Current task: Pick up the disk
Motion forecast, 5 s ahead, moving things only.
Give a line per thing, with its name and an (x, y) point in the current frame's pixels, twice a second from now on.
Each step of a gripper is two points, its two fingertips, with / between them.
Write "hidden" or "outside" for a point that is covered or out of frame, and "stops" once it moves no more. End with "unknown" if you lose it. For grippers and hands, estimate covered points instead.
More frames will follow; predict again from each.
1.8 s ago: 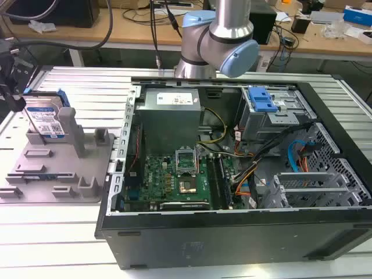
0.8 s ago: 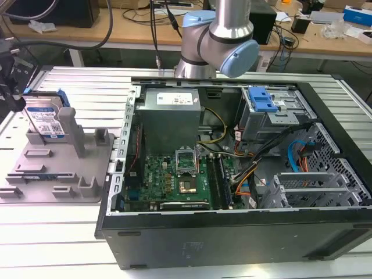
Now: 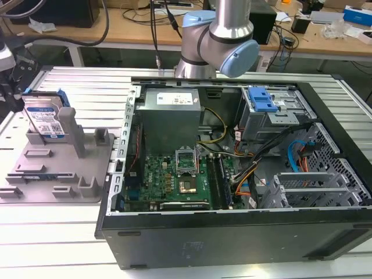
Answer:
black two-finger gripper: (22, 108)/(16, 110) (26, 107)/(11, 112) (29, 106)/(6, 113) (32, 105)/(1, 114) (33, 104)/(0, 115) (32, 104)/(0, 117) (31, 104)/(2, 119) (30, 103)/(4, 120) (29, 103)/(6, 121) (28, 103)/(9, 122) (29, 103)/(13, 122)

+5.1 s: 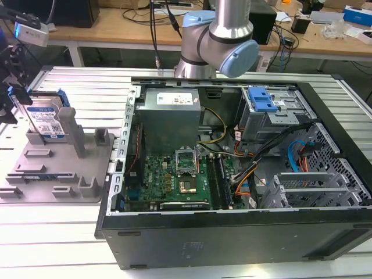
black two-finger gripper: (30, 103)/(14, 122) (33, 98)/(19, 116) (36, 93)/(23, 110) (40, 87)/(27, 103) (34, 85)/(23, 100) (29, 84)/(19, 98) stops

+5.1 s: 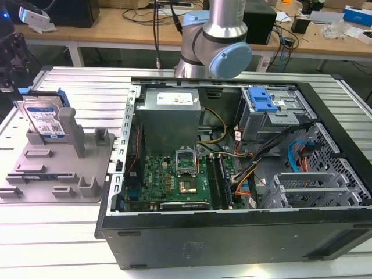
black two-finger gripper: (28, 85)/(19, 99) (30, 87)/(20, 101) (31, 88)/(20, 102) (31, 89)/(21, 103) (32, 90)/(21, 104) (30, 94)/(23, 104) (30, 96)/(24, 105) (31, 97)/(25, 107) stops

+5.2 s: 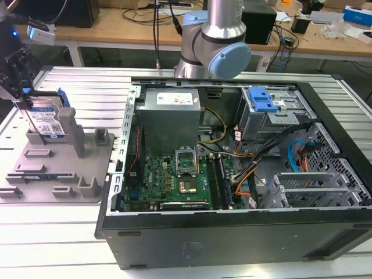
hard disk in blue caddy: (46, 115) (46, 115) (46, 115) (46, 115) (46, 115) (46, 115) (46, 115) (46, 115) (45, 113) (44, 109) (41, 103)
black two-finger gripper: (33, 99)/(27, 109) (33, 99)/(27, 109) (33, 99)/(27, 109) (33, 99)/(27, 109) (33, 99)/(27, 109) (33, 100)/(27, 109) (33, 100)/(27, 109) (33, 100)/(27, 109) (32, 98)/(26, 107) (30, 94)/(24, 103) (26, 86)/(21, 95)

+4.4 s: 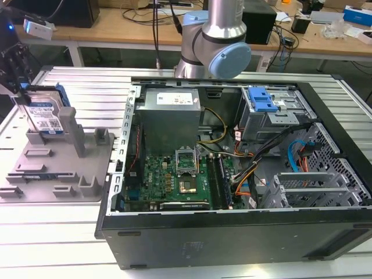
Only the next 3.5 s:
hard disk in blue caddy: (44, 110) (42, 104) (38, 95) (32, 82) (27, 68) (21, 55) (18, 47) (16, 40)
black two-finger gripper: (30, 95)/(25, 105) (27, 87)/(21, 97) (22, 76)/(17, 86) (15, 61)/(12, 71) (8, 45)/(6, 55) (1, 29)/(1, 40) (0, 20)/(0, 30) (0, 12)/(0, 22)

